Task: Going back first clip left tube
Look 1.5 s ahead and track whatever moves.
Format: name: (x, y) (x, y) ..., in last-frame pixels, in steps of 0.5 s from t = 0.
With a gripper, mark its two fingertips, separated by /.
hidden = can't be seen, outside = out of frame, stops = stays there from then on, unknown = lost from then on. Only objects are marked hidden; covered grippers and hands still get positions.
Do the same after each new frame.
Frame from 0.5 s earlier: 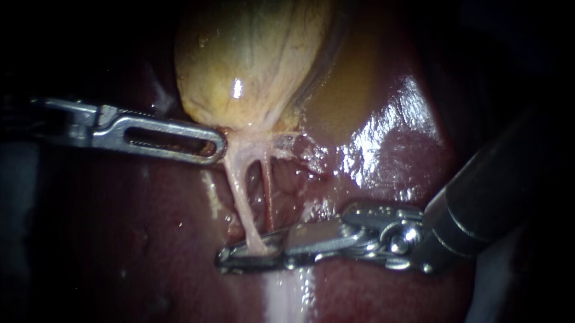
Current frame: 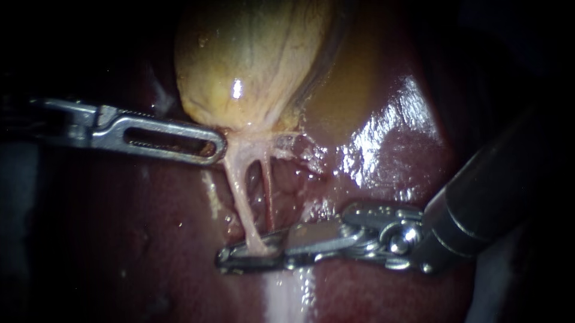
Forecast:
white surgical clip: (250, 257) (257, 234) (256, 236) (255, 239)
right gripper: (221, 253)/(217, 266) (236, 218)/(229, 266) (271, 202)/(267, 254) (305, 185)/(305, 241)

